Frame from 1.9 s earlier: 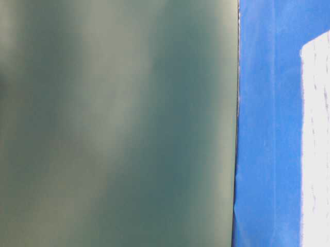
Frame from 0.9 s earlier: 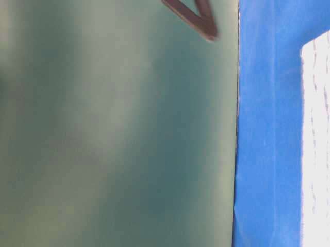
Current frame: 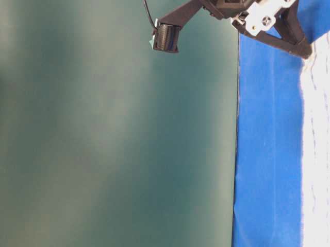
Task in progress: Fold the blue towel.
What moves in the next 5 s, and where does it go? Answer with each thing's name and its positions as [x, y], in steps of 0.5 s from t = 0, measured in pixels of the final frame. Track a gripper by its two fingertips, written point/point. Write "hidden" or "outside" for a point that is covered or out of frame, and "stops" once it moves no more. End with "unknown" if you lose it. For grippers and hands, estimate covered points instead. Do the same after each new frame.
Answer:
white towel with blue stripes: [317, 142] [316, 140] [313, 136] [310, 138] [308, 142] hidden hidden hidden hidden hidden hidden
right gripper: [306, 58]/[311, 53] [302, 62]/[306, 58] [288, 57]/[292, 54] [286, 50]/[291, 46] [289, 44]/[293, 40] outside outside outside outside [303, 11]/[318, 2] outside

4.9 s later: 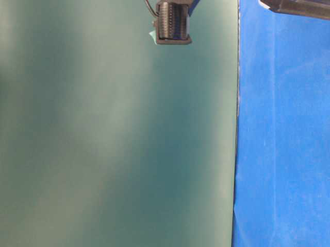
white towel with blue stripes: hidden hidden hidden [300, 113] [284, 122] [279, 122] [284, 90] [289, 60] [290, 80] [291, 100] [291, 116]
right gripper: outside outside outside [256, 13]/[260, 8] [221, 31]/[225, 27] [201, 57]/[205, 54] [194, 70]/[197, 67] [187, 83]/[189, 79] [192, 96]/[195, 93] [197, 109]/[200, 106] [202, 119]/[205, 116]

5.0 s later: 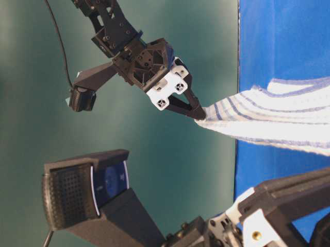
white towel with blue stripes: [291, 116] [294, 129] [297, 136] [298, 139] [298, 139] [298, 139] [298, 139] [296, 138] [295, 136] [301, 135] [317, 134]
right gripper: [202, 119]/[205, 116] [203, 121]/[207, 118] [186, 76]/[191, 72] [190, 60]/[195, 56] [228, 80]/[233, 76] [259, 95]/[263, 91] [272, 99]/[276, 95] [271, 95]/[275, 90] [270, 90]/[274, 86] [269, 88]/[273, 84] outside
left gripper: outside outside [244, 241]/[249, 244] [235, 220]/[240, 224] [245, 182]/[250, 186] [263, 168]/[267, 172] [273, 170]/[277, 175] [271, 175]/[275, 179] [269, 179]/[274, 184] [268, 181]/[273, 186] outside

